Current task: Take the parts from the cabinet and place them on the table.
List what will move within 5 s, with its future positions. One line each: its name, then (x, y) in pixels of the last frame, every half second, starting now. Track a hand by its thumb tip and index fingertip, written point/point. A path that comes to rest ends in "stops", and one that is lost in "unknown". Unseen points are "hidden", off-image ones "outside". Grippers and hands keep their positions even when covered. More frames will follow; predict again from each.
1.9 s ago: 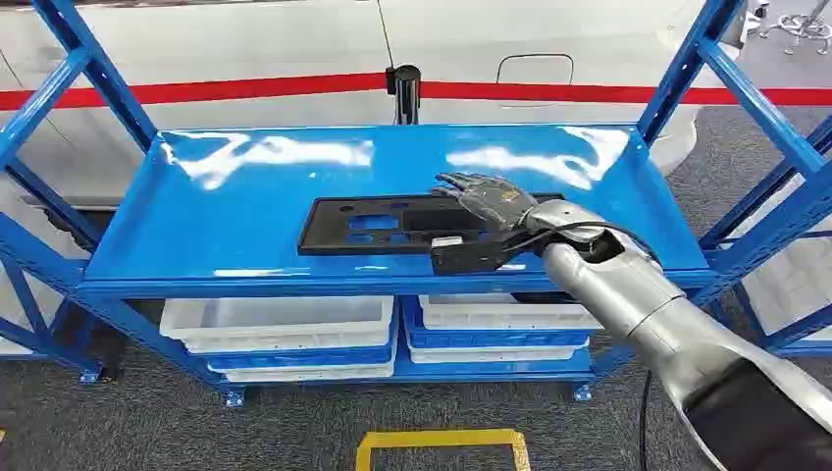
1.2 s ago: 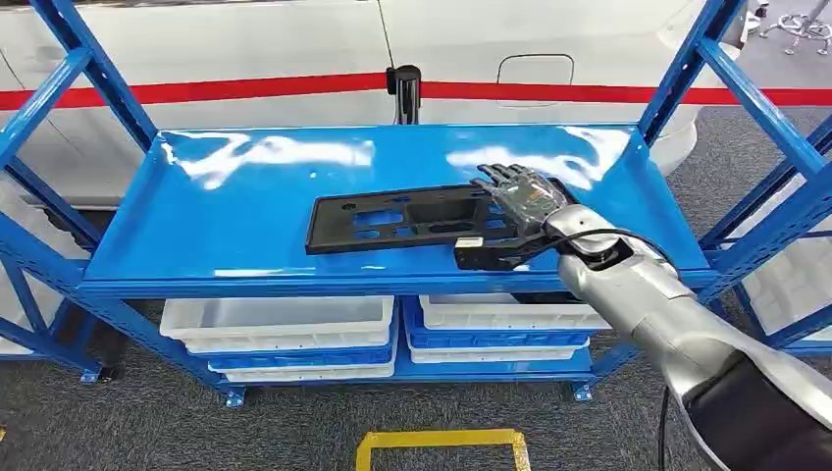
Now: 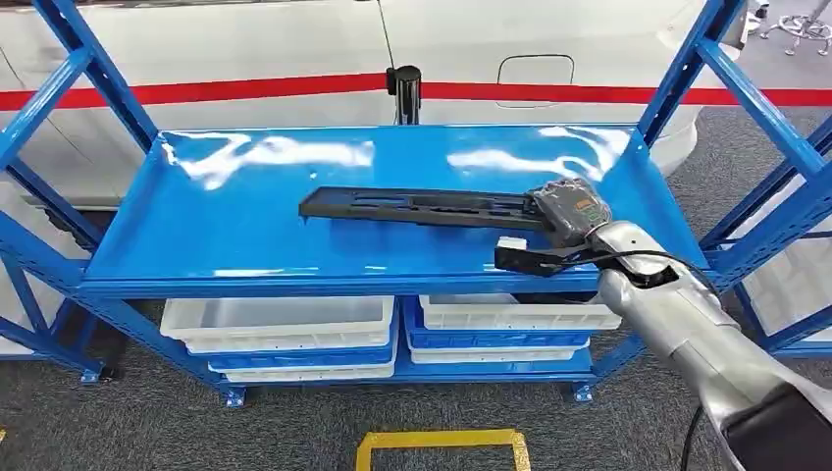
black plastic license plate holder: (437, 208) (408, 187) (400, 182) (403, 189) (403, 196) (399, 200) (393, 192) (398, 172) (402, 155) (408, 146) (430, 150)
right robot hand: (536, 220)/(525, 198) (544, 223)/(525, 188) (553, 234)/(530, 192) (554, 243)/(532, 199) (555, 244)/(532, 202) (550, 244)/(527, 204) (548, 238)/(526, 197) (551, 224)/(530, 184) (555, 211)/(534, 172) (559, 203)/(538, 165) (572, 209)/(551, 171)

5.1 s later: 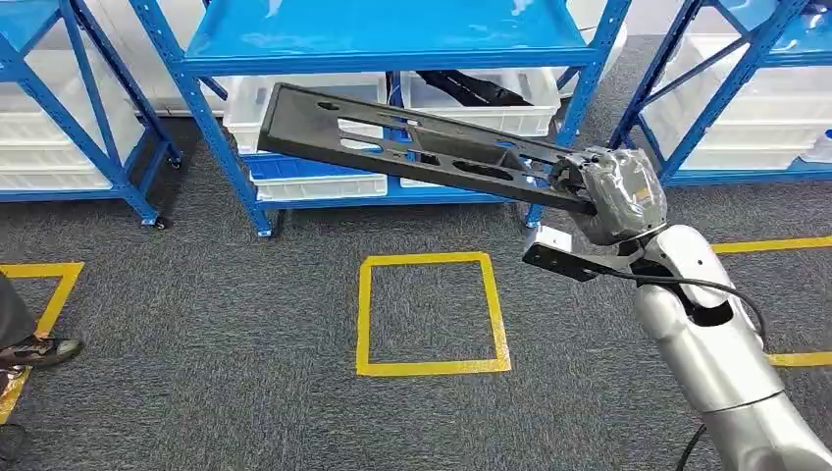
black plastic license plate holder: (435, 151) (442, 144) (449, 146) (453, 141) (457, 136) (462, 131) (449, 154) (446, 171) (476, 169) (507, 167) (562, 160)
right robot hand: (576, 211)/(555, 173) (581, 211)/(560, 173) (588, 212)/(567, 173) (590, 210)/(570, 170) (593, 208)/(574, 168) (595, 206)/(577, 165) (582, 224)/(561, 185) (576, 241)/(555, 203) (603, 246)/(585, 209) (629, 252)/(615, 215) (679, 258)/(666, 219)

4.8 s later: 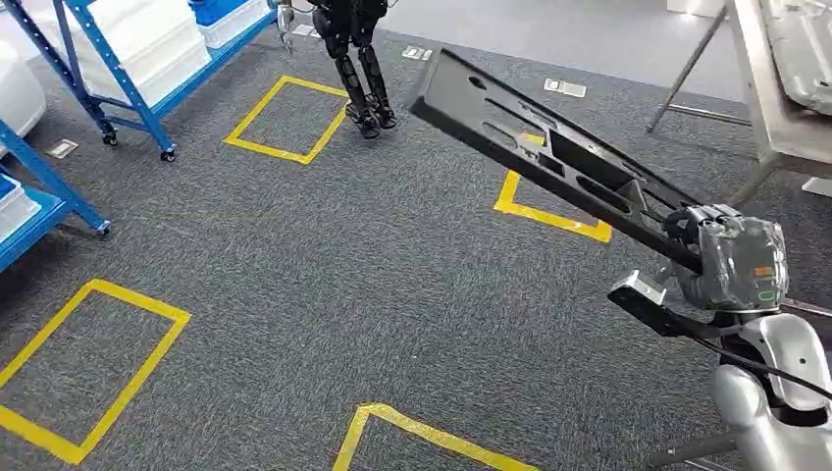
black plastic license plate holder: (562, 163) (562, 156) (562, 130) (577, 132) (592, 131) (613, 138) (629, 142) (642, 133) (618, 114) (515, 143) (491, 147)
right robot hand: (676, 263)/(666, 225) (684, 251)/(667, 211) (667, 228)/(654, 189) (681, 222)/(670, 186) (695, 224)/(686, 189) (714, 235)/(706, 198) (724, 236)/(719, 201) (732, 221)/(730, 188) (705, 188)/(705, 160) (614, 183)/(606, 156) (593, 178)/(582, 151)

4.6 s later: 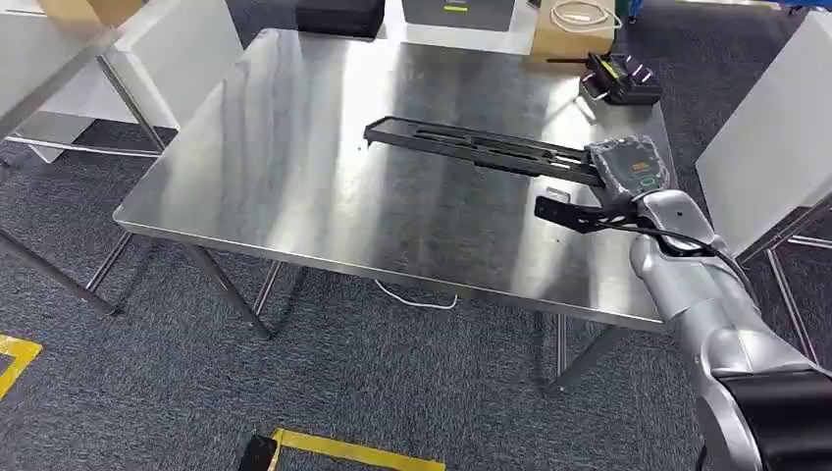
black plastic license plate holder: (491, 151) (491, 146) (491, 142) (492, 139) (495, 145) (499, 150) (494, 157) (488, 163) (482, 168) (471, 168) (416, 193)
right robot hand: (593, 183)/(582, 156) (593, 177)/(582, 149) (594, 170)/(582, 142) (595, 166)/(583, 138) (596, 170)/(584, 142) (598, 175)/(586, 147) (593, 179)/(581, 151) (586, 182)/(574, 154) (580, 184)/(567, 156) (571, 184)/(558, 155) (524, 202)/(508, 171)

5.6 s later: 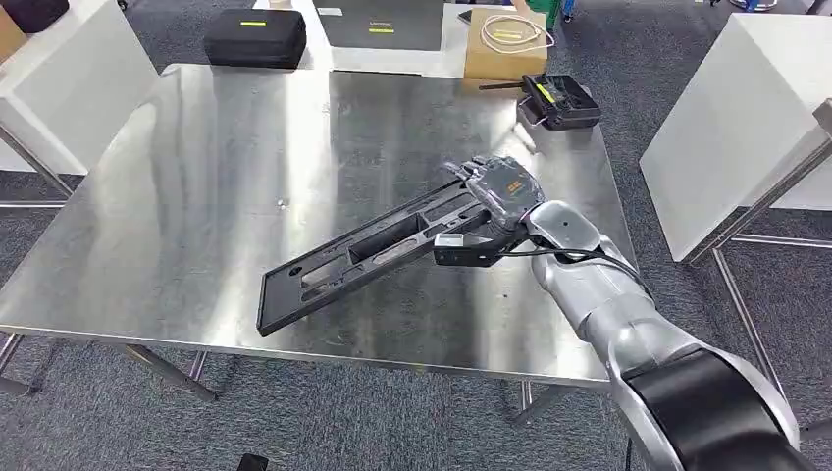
black plastic license plate holder: (380, 247) (392, 247) (402, 247) (378, 232) (403, 213) (398, 186) (432, 157) (434, 134) (468, 112) (468, 98) (425, 84)
right robot hand: (465, 216)/(445, 165) (472, 217)/(459, 160) (477, 212)/(476, 152) (491, 210)/(490, 147) (503, 204)/(506, 142) (528, 187)/(551, 131) (568, 186)/(607, 137) (614, 220)/(654, 169) (626, 280)/(664, 236) outside outside

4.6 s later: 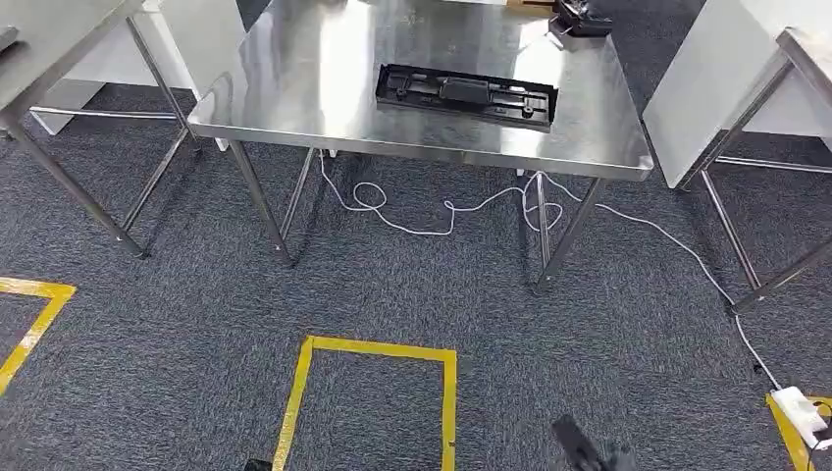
black plastic license plate holder: (467, 95) (415, 81) (363, 68) (292, 68) (226, 75) hidden hidden hidden hidden hidden hidden
right hand of person in white clothes: outside outside (134, 16)/(155, 29) (100, 42)/(124, 48) (56, 78)/(83, 73) outside outside outside outside outside outside
left hand of person in grey trousers: outside outside outside outside outside outside outside (610, 170)/(601, 172) (529, 146)/(522, 148) (455, 134)/(449, 136) (382, 136)/(375, 137)
right hand of person in grey trousers: outside outside outside outside outside outside outside (786, 228)/(787, 237) (688, 178)/(691, 186) (604, 145)/(608, 152) (523, 128)/(527, 135)

